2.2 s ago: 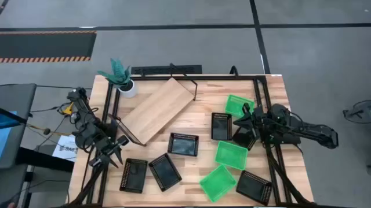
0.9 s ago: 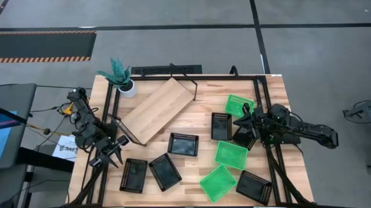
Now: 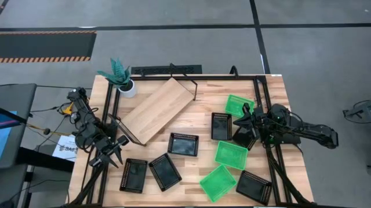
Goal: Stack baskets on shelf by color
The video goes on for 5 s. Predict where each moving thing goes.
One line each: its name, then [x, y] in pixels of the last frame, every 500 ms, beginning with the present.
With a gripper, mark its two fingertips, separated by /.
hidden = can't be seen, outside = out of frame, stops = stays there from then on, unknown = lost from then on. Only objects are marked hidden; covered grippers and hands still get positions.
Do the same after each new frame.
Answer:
robot's left gripper: [122, 165]/[119, 168] [122, 165]/[119, 168] [122, 165]/[119, 168] [122, 165]/[119, 168] [123, 164]/[120, 167] [113, 165]/[110, 168] [115, 158]/[111, 162] [118, 144]/[115, 148] [124, 123]/[122, 130] [121, 100]/[120, 106] [123, 104]/[123, 110]
robot's right gripper: [233, 124]/[233, 123] [233, 124]/[233, 123] [233, 124]/[233, 123] [233, 124]/[233, 123] [233, 124]/[233, 123] [234, 121]/[234, 120] [237, 114]/[237, 113] [239, 111]/[239, 111] [246, 99]/[246, 95] [228, 99]/[231, 92] [214, 111]/[216, 103]

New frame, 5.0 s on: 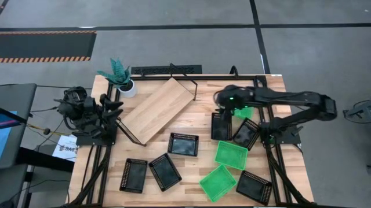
black plastic basket: [221, 127] [221, 127] [221, 126] [199, 117] [177, 108] [158, 102] [155, 109] [160, 113] stops
robot's left gripper: [123, 104]/[123, 110] [125, 107]/[125, 113] [127, 109]/[127, 115] stops
robot's right gripper: [214, 111]/[216, 103] [217, 116]/[217, 109] [218, 117]/[219, 113] [215, 109]/[215, 109] [184, 88]/[184, 87] [161, 89]/[162, 89] [161, 98]/[161, 97] [161, 100]/[165, 96] [155, 122]/[157, 116] [149, 125]/[151, 117] [151, 127]/[152, 120]

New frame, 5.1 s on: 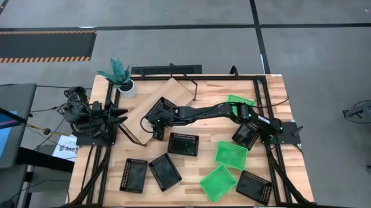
black plastic basket: [161, 113] [155, 116] [147, 123] [145, 123] [145, 124] [145, 124] [145, 124] [144, 124] [143, 124] [143, 124] [141, 121]
robot's right gripper: [151, 127]/[153, 121] [155, 127]/[155, 127] [154, 136]/[153, 135] [154, 137]/[153, 135] [148, 137]/[145, 131] [147, 115]/[149, 109] [157, 114]/[159, 109] [149, 112]/[151, 108] [148, 117]/[150, 112] [155, 146]/[156, 141] [157, 134]/[158, 130]

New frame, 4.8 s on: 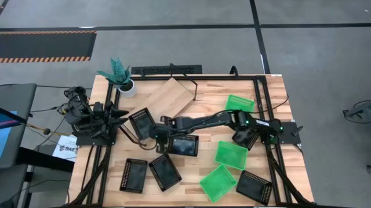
robot's right gripper: [156, 138]/[157, 134] [159, 128]/[160, 124] [150, 120]/[152, 116] [150, 121]/[152, 115] [151, 122]/[154, 116] [154, 123]/[156, 117] [151, 123]/[152, 118] [152, 134]/[153, 129] [191, 151]/[192, 144] [193, 143]/[193, 134] [209, 149]/[206, 143]

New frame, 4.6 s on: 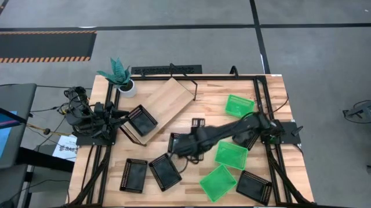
black plastic basket: [183, 144] [183, 144] [183, 144] [183, 144] [175, 127] [152, 110] [143, 111] [143, 113] [145, 115] [138, 117] [138, 117]
robot's left gripper: [129, 113]/[129, 119] [129, 112]/[129, 119] [129, 112]/[129, 118] [129, 112]/[129, 118] [129, 112]/[129, 118] [129, 111]/[129, 118] [128, 110]/[128, 116] [115, 95]/[114, 102] stops
robot's right gripper: [196, 141]/[196, 132] [208, 150]/[204, 144] [200, 151]/[193, 147] [198, 150]/[195, 148] [187, 145]/[187, 144] [152, 120]/[151, 119] [149, 128]/[148, 126] [149, 128]/[149, 127] [150, 127]/[148, 124] stops

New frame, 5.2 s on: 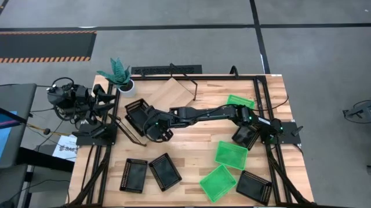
robot's right gripper: [150, 127]/[147, 124] [150, 127]/[148, 124] [150, 125]/[148, 122] [150, 126]/[148, 123] [150, 125]/[148, 121] [150, 125]/[147, 121] [148, 125]/[145, 120] [147, 110]/[146, 106] [149, 116]/[148, 112] [147, 115]/[146, 110] [179, 119]/[180, 115]

